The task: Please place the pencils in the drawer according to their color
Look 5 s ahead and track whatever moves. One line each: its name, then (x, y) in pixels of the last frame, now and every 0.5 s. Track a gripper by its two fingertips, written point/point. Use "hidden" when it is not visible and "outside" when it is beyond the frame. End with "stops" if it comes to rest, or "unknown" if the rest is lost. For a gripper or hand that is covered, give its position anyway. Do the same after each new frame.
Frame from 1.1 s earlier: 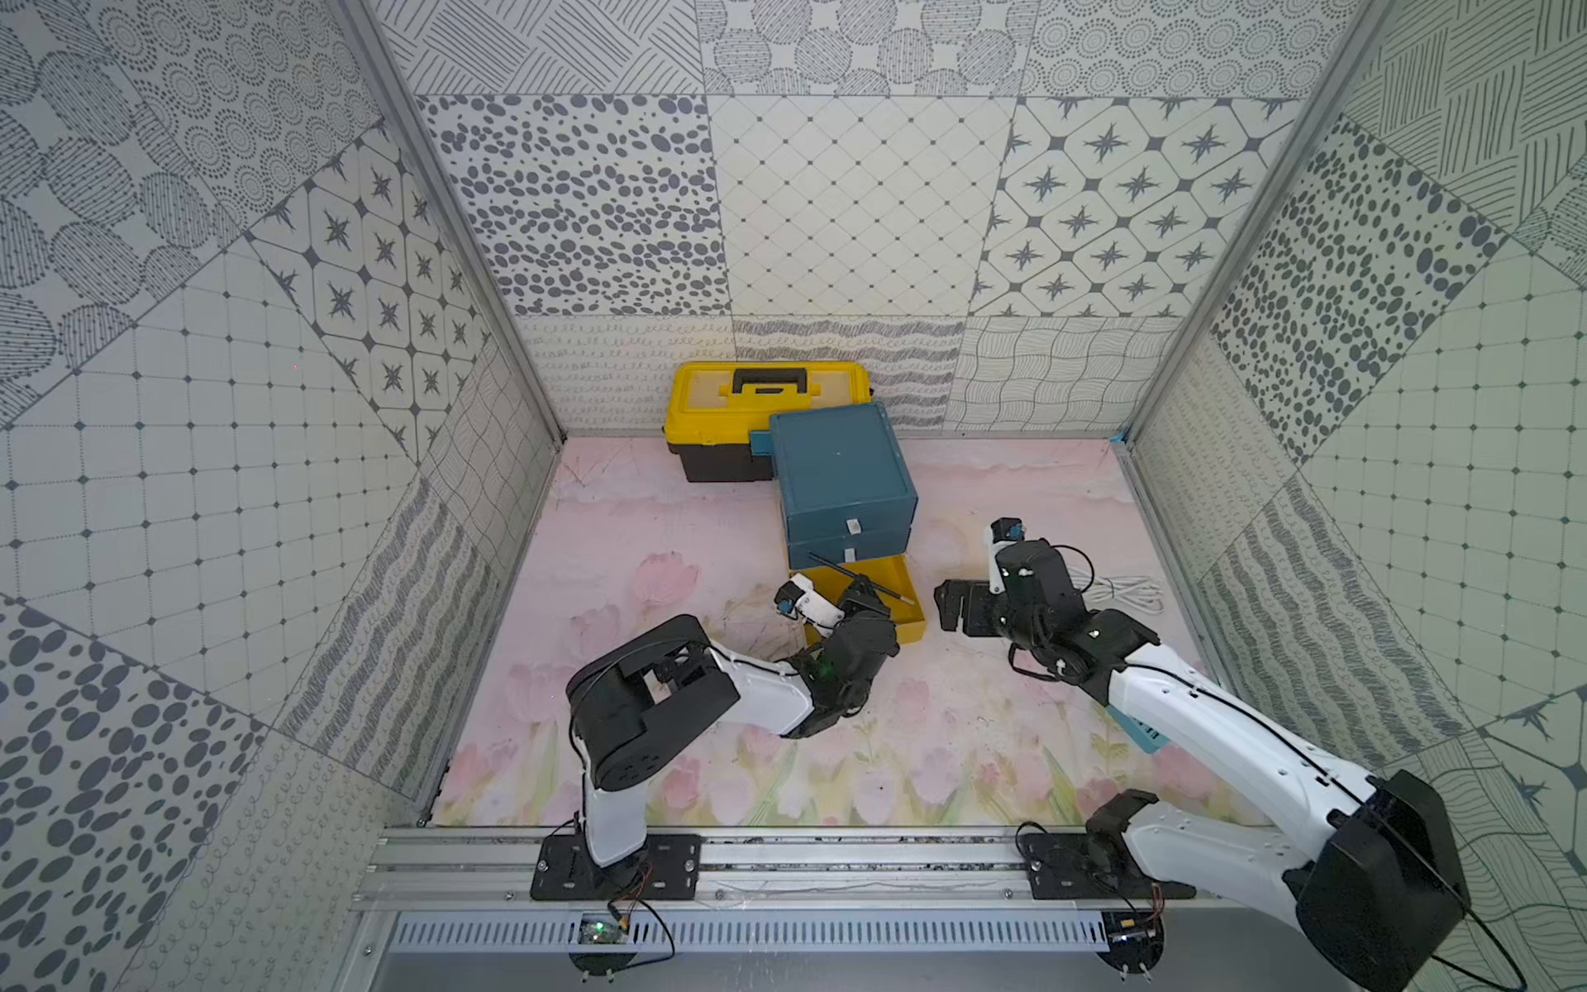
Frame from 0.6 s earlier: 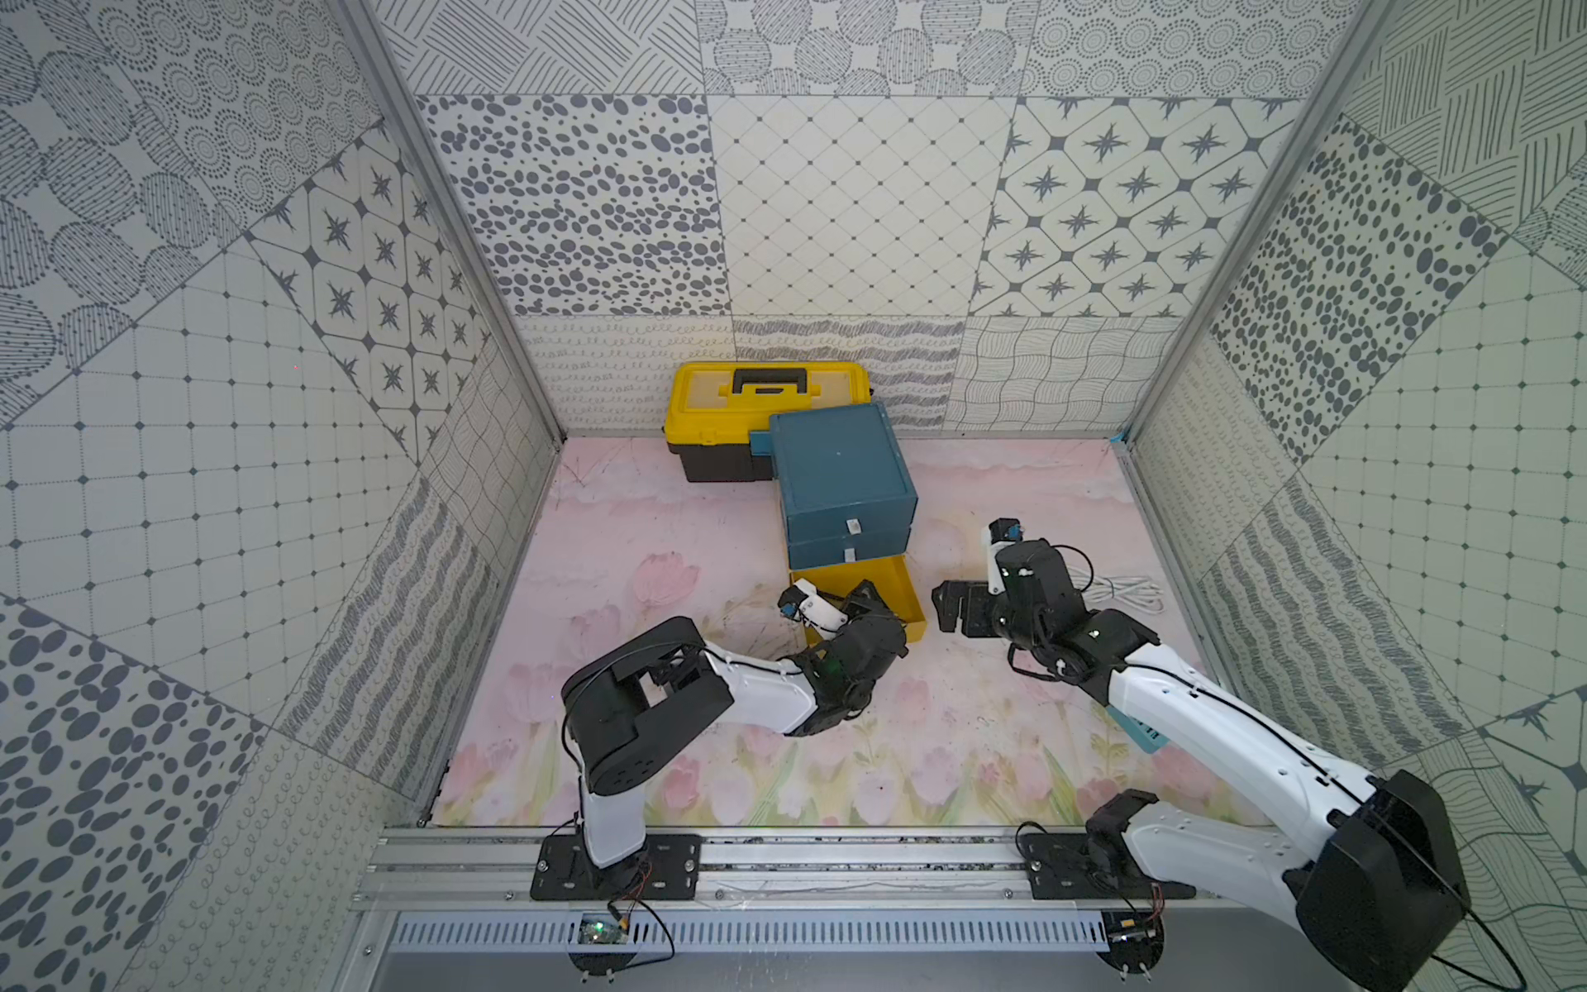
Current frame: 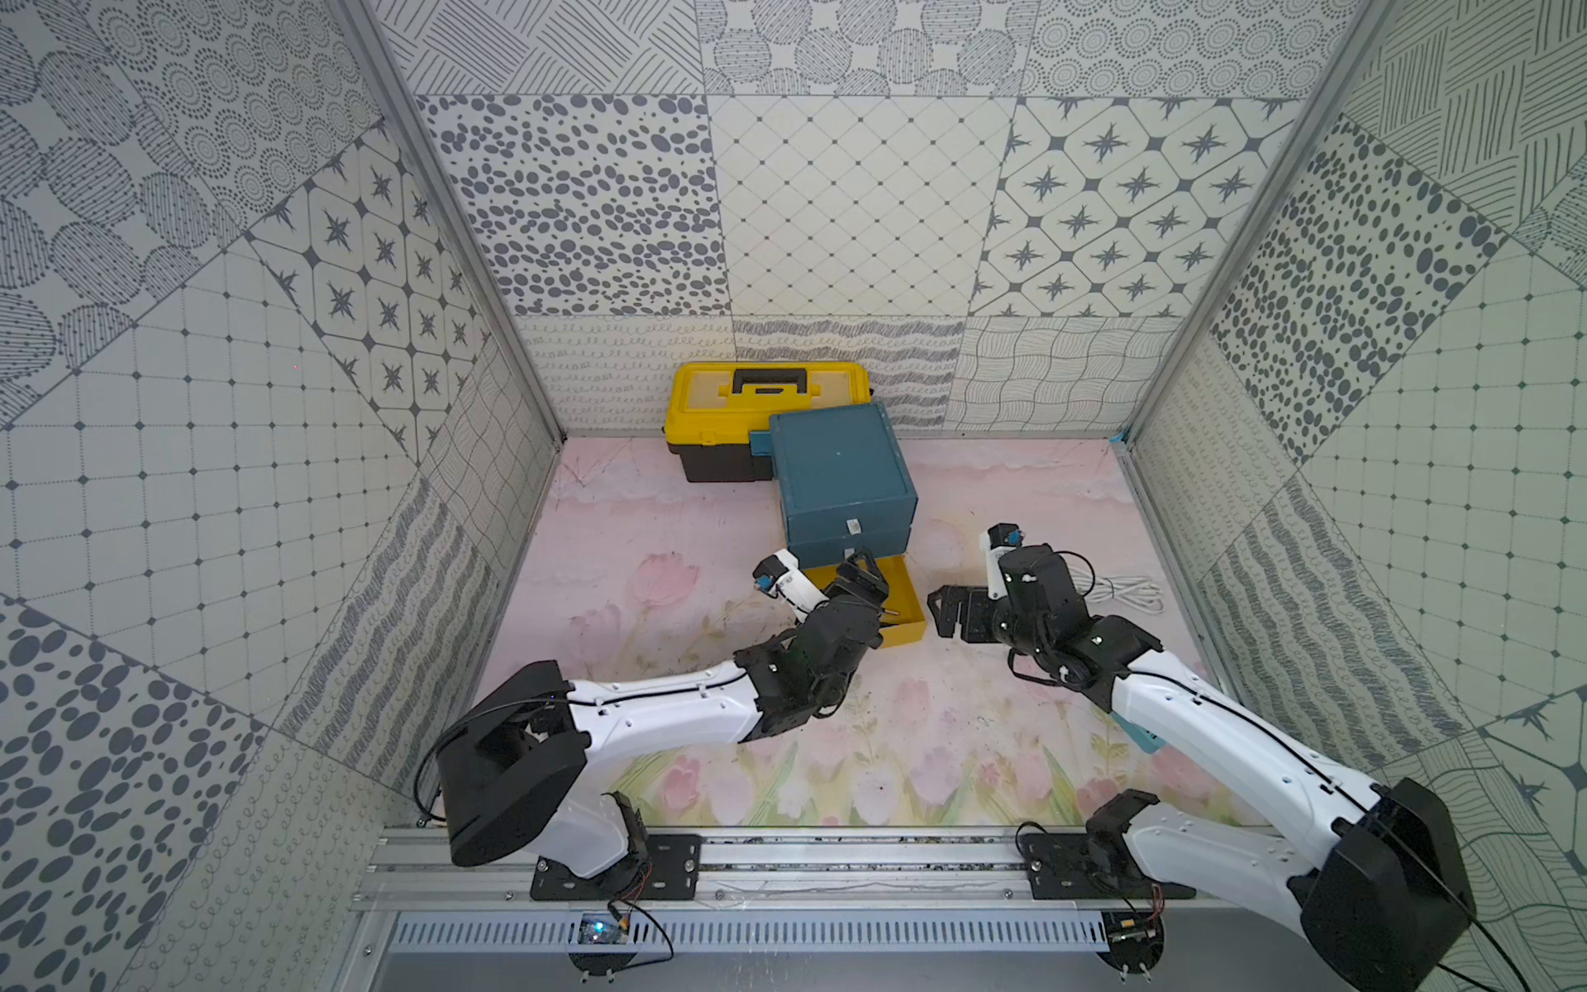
yellow drawer: (858, 600) (858, 600) (858, 600) (858, 600) (858, 600) (859, 601) (860, 603) (860, 602) (850, 589) (843, 567) (838, 560)
black pencil: (843, 600) (843, 600) (843, 600) (843, 600) (843, 600) (844, 600) (846, 600) (845, 599) (835, 584) (831, 560) hidden
robot's left gripper: (836, 581)/(865, 549) (778, 603)/(838, 585) (776, 642)/(833, 657) (760, 668)/(816, 690) (761, 666)/(811, 675) (773, 656)/(805, 655) (780, 645)/(807, 639) (774, 641)/(803, 631) (763, 643)/(795, 631) (752, 653)/(797, 636) (745, 654)/(793, 634)
robot's right gripper: (931, 599)/(986, 600) (934, 606)/(988, 609) (934, 606)/(988, 610) (934, 606)/(988, 610) (933, 606)/(988, 611) (931, 611)/(979, 615) (925, 633)/(949, 638) (900, 642)/(912, 647) (867, 624)/(877, 631) (856, 588)/(865, 597) (850, 569)/(859, 578)

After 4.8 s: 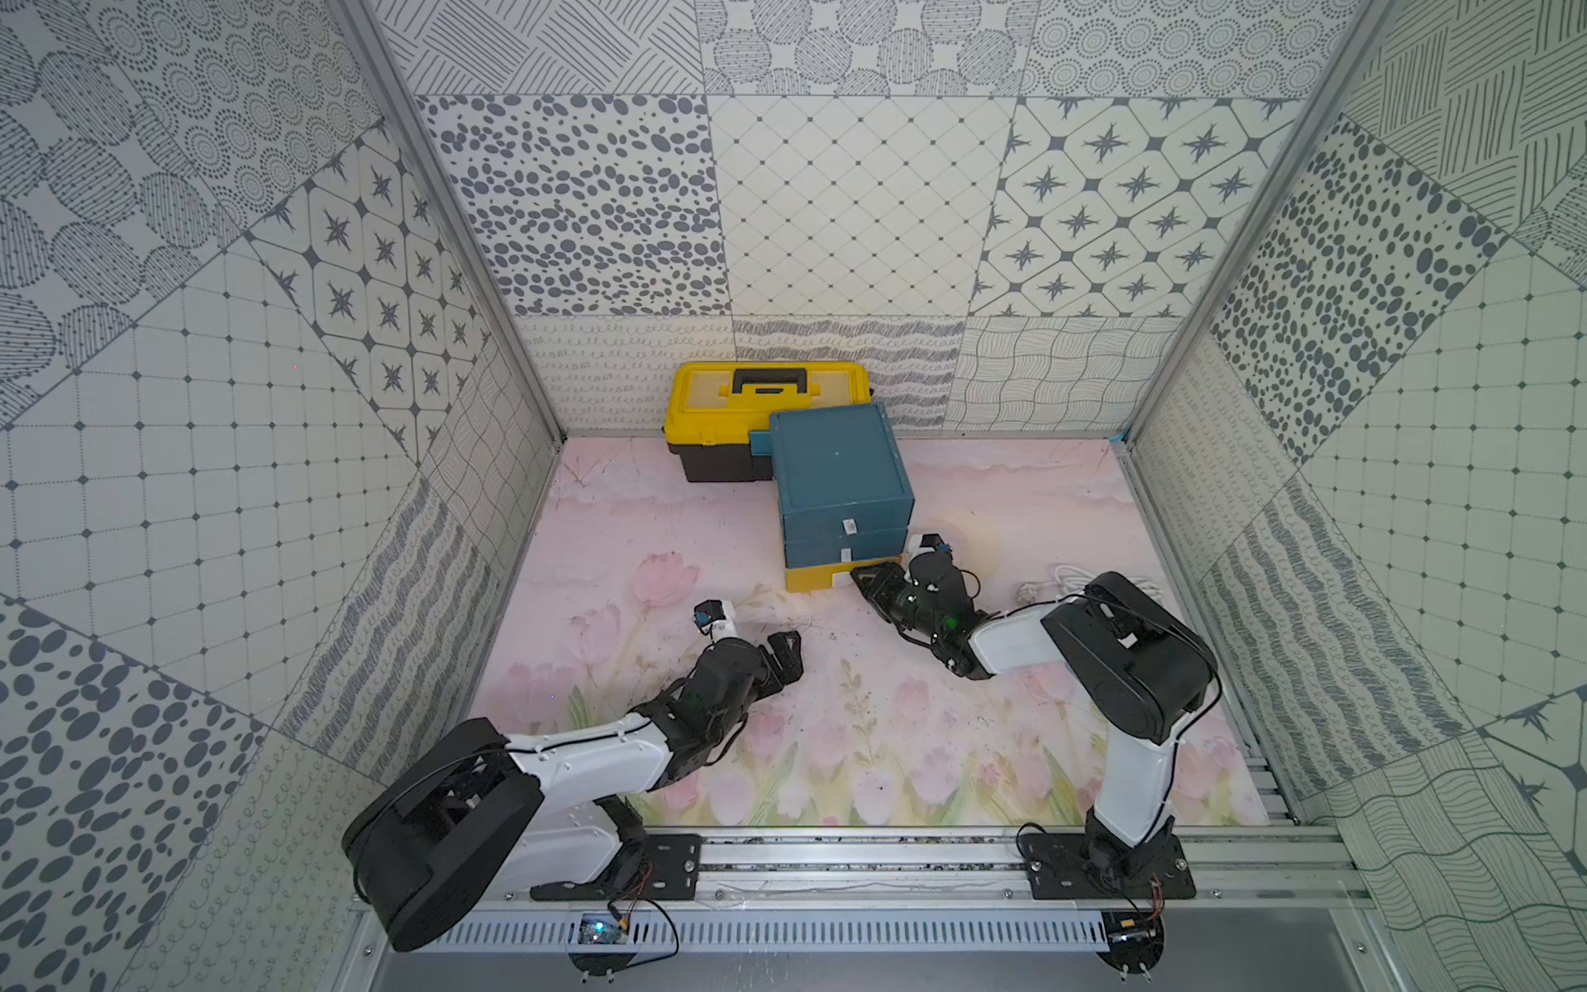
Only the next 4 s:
robot's left gripper: (748, 654)/(796, 635) (742, 655)/(790, 635) (729, 650)/(777, 628) (677, 631)/(731, 611) (629, 622)/(695, 608) (610, 622)/(673, 611) (635, 598)/(694, 594) (648, 572)/(703, 572) (654, 572)/(708, 574)
robot's right gripper: (851, 572)/(859, 582) (849, 567)/(857, 577) (865, 585)/(885, 607) (957, 543)/(995, 570) (1030, 546)/(1092, 565) (1058, 567)/(1125, 581) (1051, 568)/(1116, 578) (1023, 575)/(1083, 578) (999, 567)/(1054, 563)

